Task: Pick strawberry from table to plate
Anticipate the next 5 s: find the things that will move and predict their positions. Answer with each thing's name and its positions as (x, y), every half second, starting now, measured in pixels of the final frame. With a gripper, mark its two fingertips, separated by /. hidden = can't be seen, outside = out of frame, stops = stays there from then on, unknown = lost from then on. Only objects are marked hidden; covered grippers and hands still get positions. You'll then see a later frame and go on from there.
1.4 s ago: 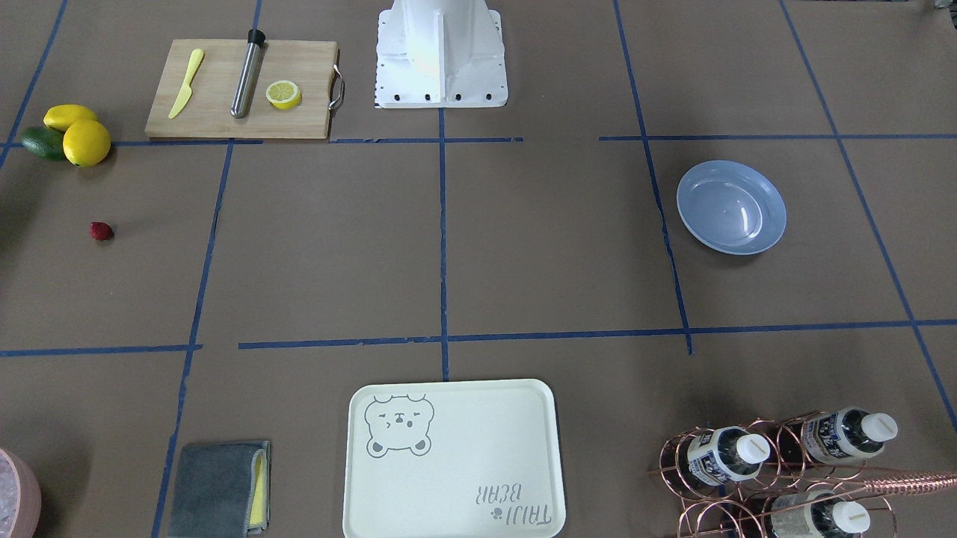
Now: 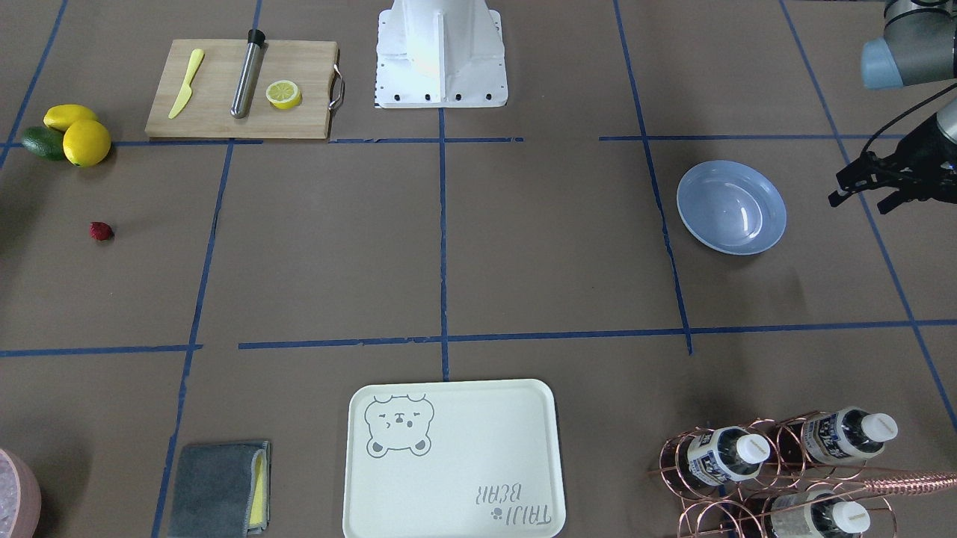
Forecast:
light blue plate: (731, 208) (731, 208) (731, 208) (731, 207) (727, 205) (648, 212) (564, 219) (482, 225) (448, 211) stops
robot's left gripper: (880, 211)/(834, 203) (815, 202)/(773, 197) (799, 205)/(764, 201) (786, 206)/(762, 204) (774, 205)/(771, 204) (764, 198)/(761, 198) (677, 222)/(674, 222) (536, 205)/(534, 206) (497, 194)/(495, 194) (505, 190)/(484, 193) (553, 199)/(509, 206)

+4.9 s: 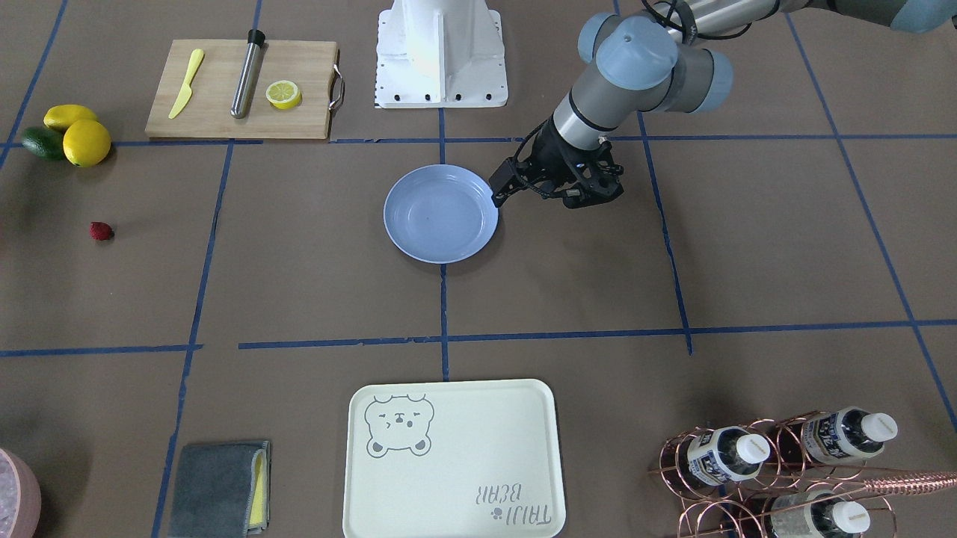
small red strawberry: (102, 232) (102, 232) (102, 232) (102, 232) (102, 232) (102, 232) (102, 232) (102, 232) (104, 232) (120, 236) (136, 239)
robot's left gripper: (544, 196)/(501, 202) (629, 226)/(577, 231) (726, 247)/(669, 248) (771, 251)/(710, 250) (774, 251)/(713, 250) stops
robot's right gripper: outside (27, 242)/outside (106, 230)/(51, 233) (124, 225)/(70, 228) (121, 230)/(72, 231) (124, 229)/(85, 231) (122, 230)/(94, 232) (121, 231)/(94, 233) stops

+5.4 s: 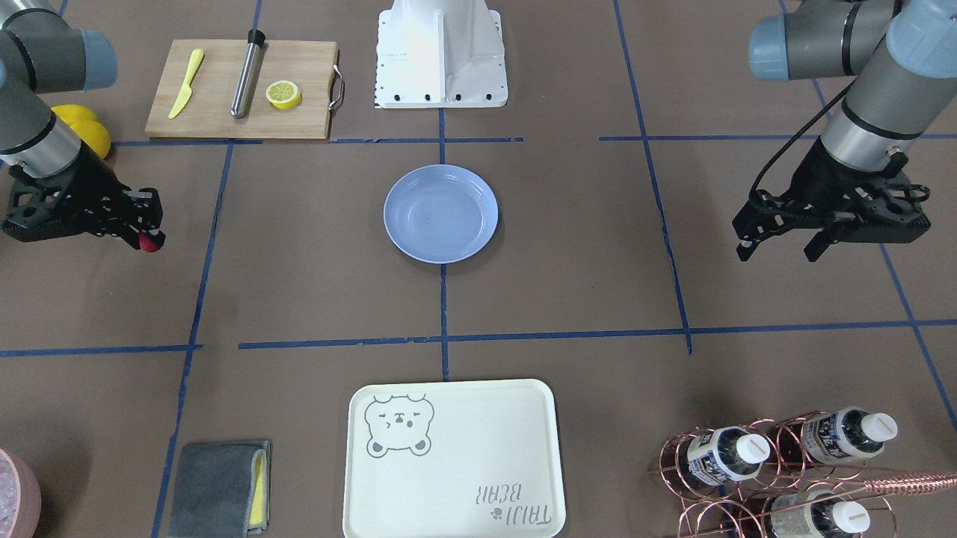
small red strawberry: (148, 242) (288, 216) (397, 199) (418, 206) (438, 213) stops
robot's left gripper: (806, 256)/(743, 255) (883, 255)/(815, 252) (920, 253)/(850, 250) (924, 254)/(854, 251) (924, 259)/(855, 257) (924, 260)/(855, 258) (925, 260)/(856, 258) (933, 259)/(863, 256) (945, 244)/(878, 237) outside/(920, 223) outside
robot's right gripper: (161, 243)/(142, 246) (310, 228)/(290, 231) (428, 201)/(409, 203) (449, 215)/(432, 217) (449, 216)/(432, 217) (449, 216)/(431, 217) (464, 211)/(414, 213) (363, 214)/(302, 215) (143, 235)/(67, 245) outside outside

